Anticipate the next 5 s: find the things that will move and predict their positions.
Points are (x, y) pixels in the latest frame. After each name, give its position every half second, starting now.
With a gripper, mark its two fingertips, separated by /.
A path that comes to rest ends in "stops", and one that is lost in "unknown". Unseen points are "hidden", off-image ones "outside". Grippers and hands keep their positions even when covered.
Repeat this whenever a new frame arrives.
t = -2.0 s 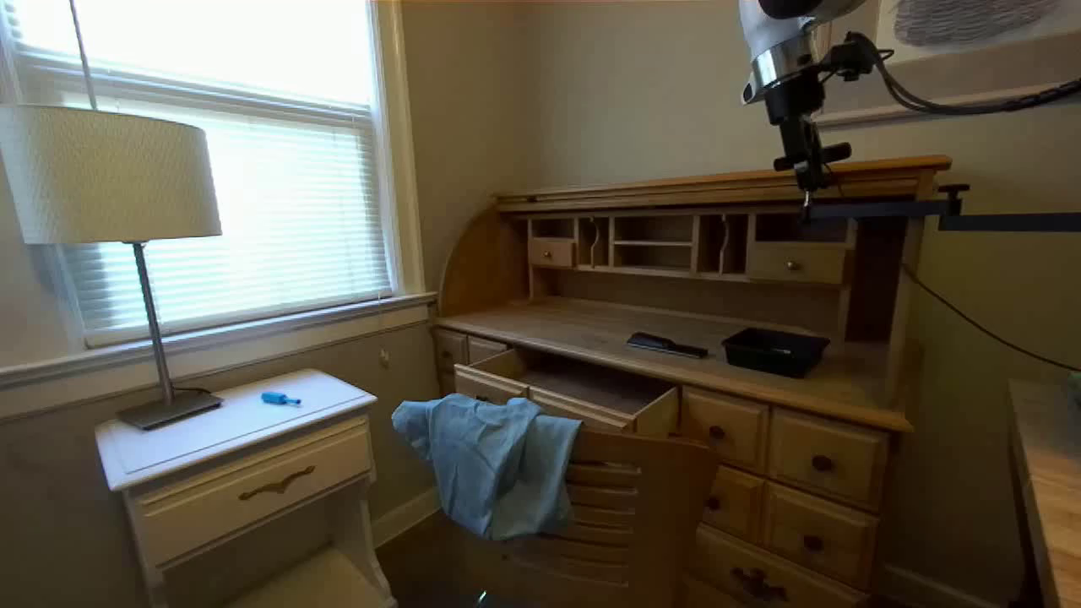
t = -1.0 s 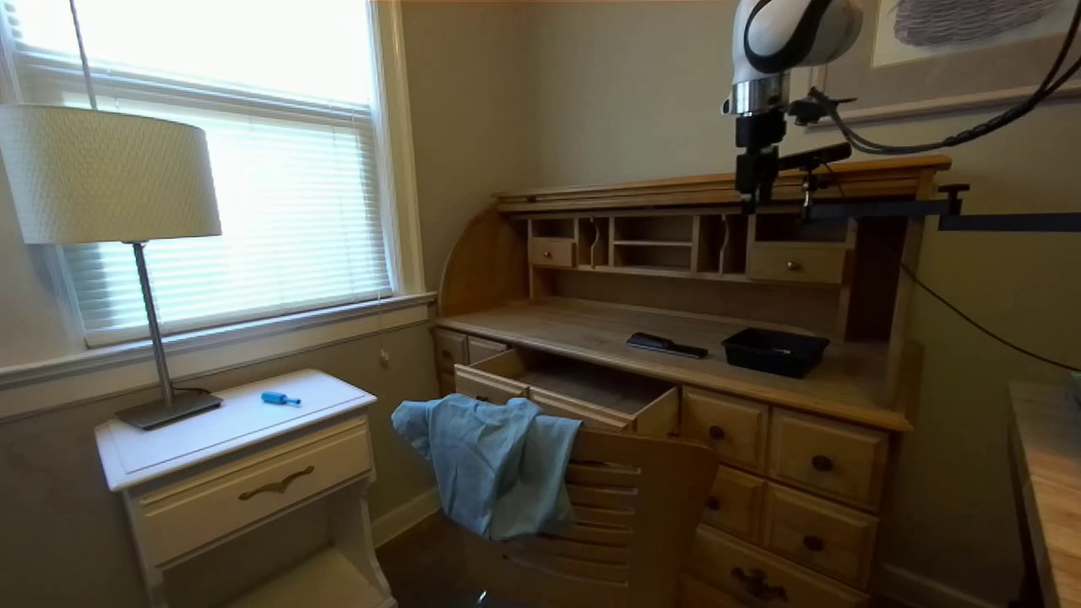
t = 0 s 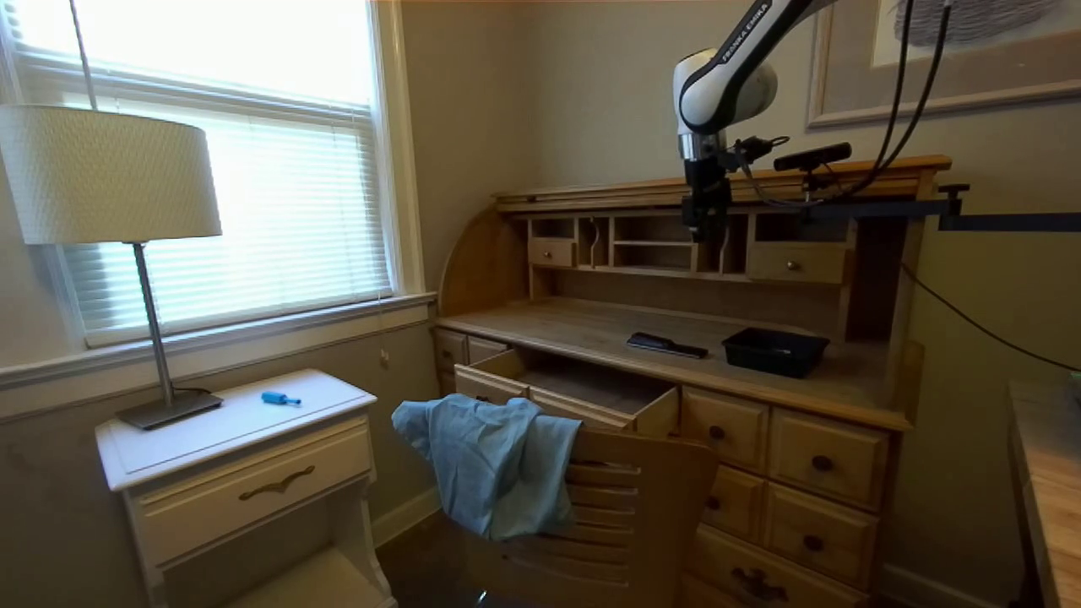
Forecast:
gripper: (721, 228)/(700, 241) (721, 249)/(698, 263) (694, 277)/(672, 286) (681, 289)/(667, 297) (684, 291)/(668, 299) (682, 305)/(663, 313) (674, 324)/(658, 333) (671, 333)/(656, 343) (668, 338)/(653, 347) stops

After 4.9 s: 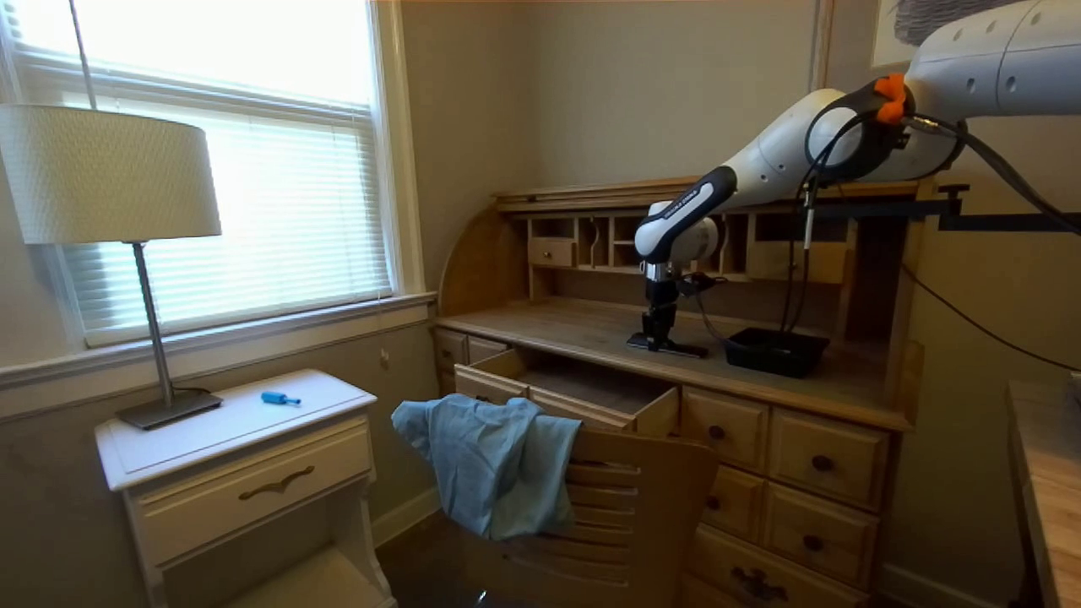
black flat brush: (665, 346) (647, 319) (626, 296) (608, 282) (597, 288) (586, 294) (576, 301) (574, 310) (577, 343) (583, 370) (605, 377)
gripper: (664, 345)/(655, 351) (647, 321)/(638, 326) (622, 289)/(614, 295) (609, 281)/(602, 286) (609, 284)/(601, 289) (591, 291)/(582, 295) (573, 306)/(564, 307) (575, 311)/(565, 311) (579, 347)/(564, 346) (590, 374)/(575, 374) (610, 379)/(597, 383)

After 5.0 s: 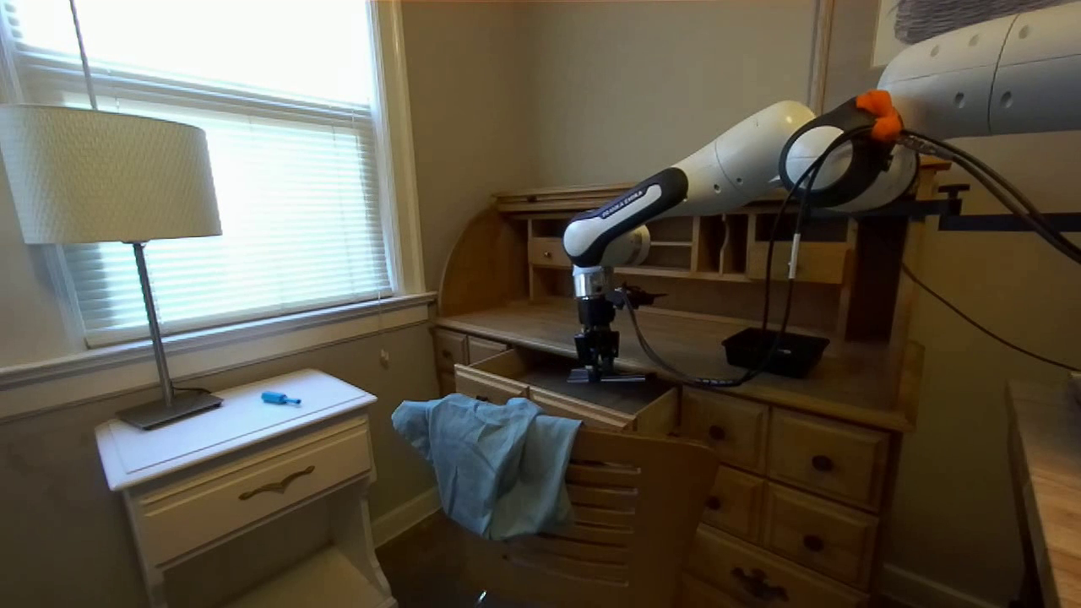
black flat brush: (605, 377) (603, 381) (601, 385) (599, 391) (596, 399) (596, 404) hidden hidden hidden hidden hidden
gripper: (610, 379)/(597, 383) (609, 384)/(596, 390) (606, 385)/(593, 391) (603, 391)/(589, 399) (598, 400)/(584, 409) (598, 404)/(584, 414) (601, 403)/(584, 414) (611, 386)/(584, 399) (605, 357)/(578, 369) (587, 316)/(565, 324) (588, 319)/(566, 327)

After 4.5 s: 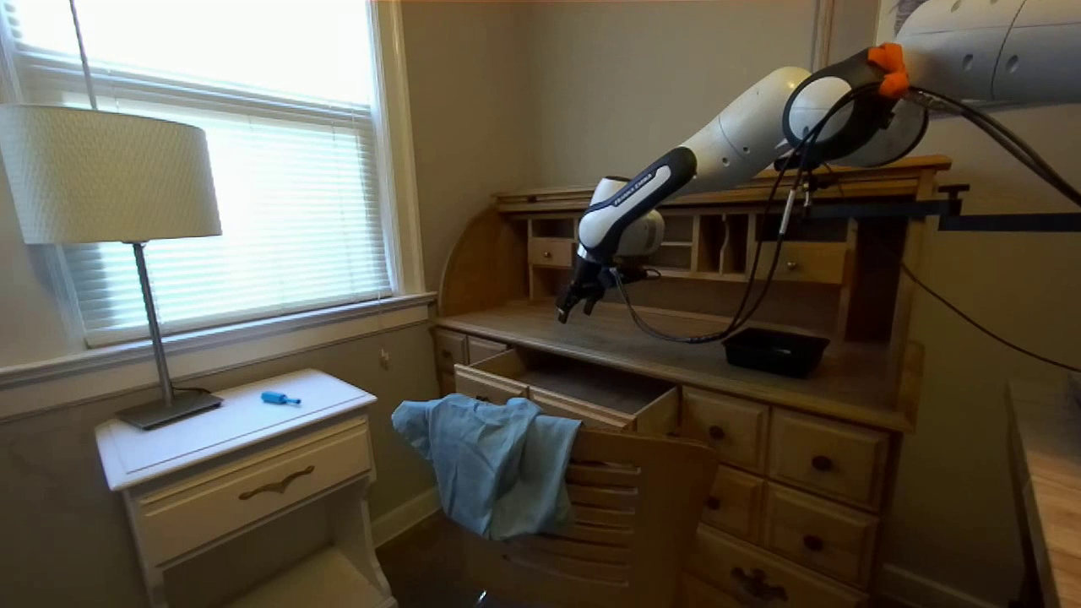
gripper: (587, 314)/(564, 322) (588, 320)/(566, 327) (562, 322)/(539, 326) (540, 333)/(521, 336) (540, 345)/(521, 351) (546, 352)/(519, 357) (546, 370)/(514, 374) (564, 382)/(533, 390) (577, 396)/(549, 407) (577, 401)/(549, 413) (573, 410)/(557, 417)

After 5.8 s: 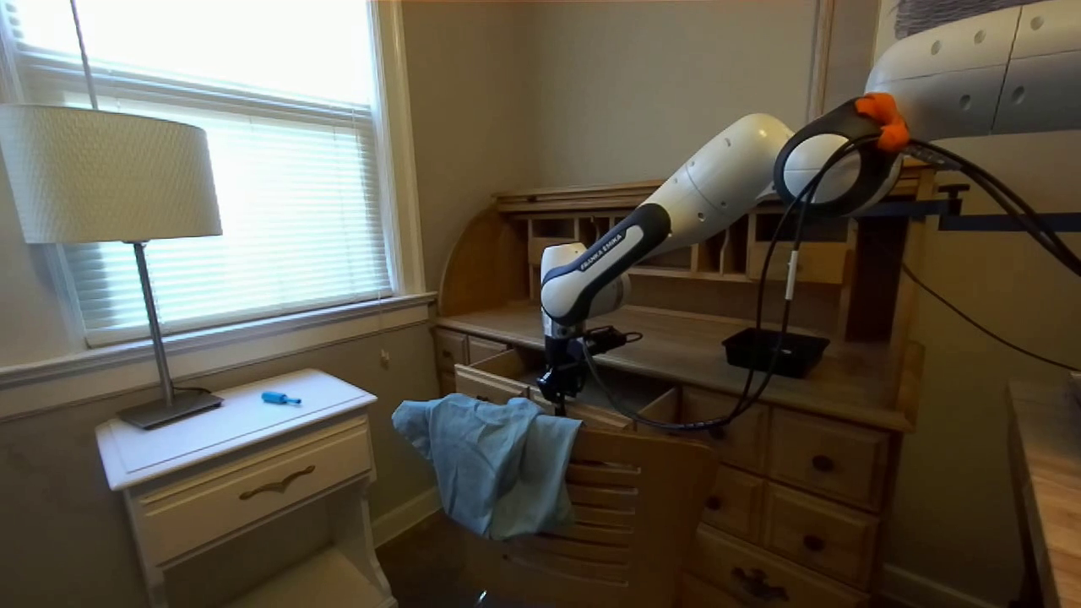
gripper: (570, 412)/(562, 416) (570, 412)/(562, 416) (566, 408)/(554, 412) (530, 371)/(506, 376) (498, 366)/(484, 368) (504, 383)/(504, 383) (534, 400)/(533, 400) (555, 402)/(555, 402) (572, 405)/(572, 405) (583, 406)/(582, 406) (544, 394)/(543, 394)

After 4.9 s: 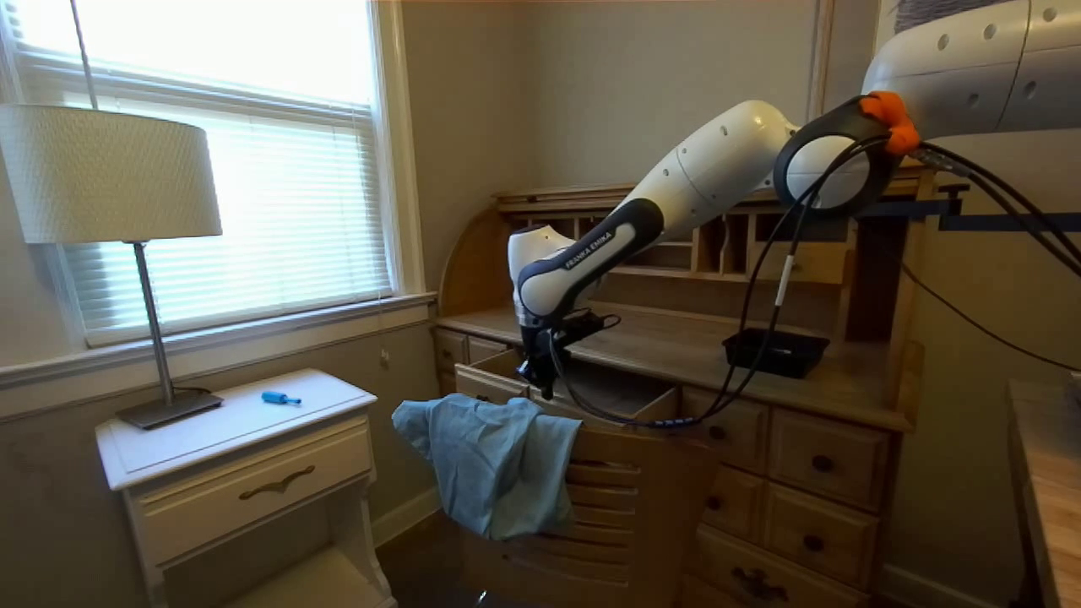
gripper: (550, 397)/(550, 397) (511, 389)/(511, 389) (529, 410)/(529, 410) (558, 409)/(558, 409) (565, 405)/(565, 405) (569, 405)/(568, 406) (569, 405)/(569, 406) (572, 405)/(569, 407) (520, 353)/(506, 359) (464, 336)/(464, 336) (439, 352)/(439, 352)

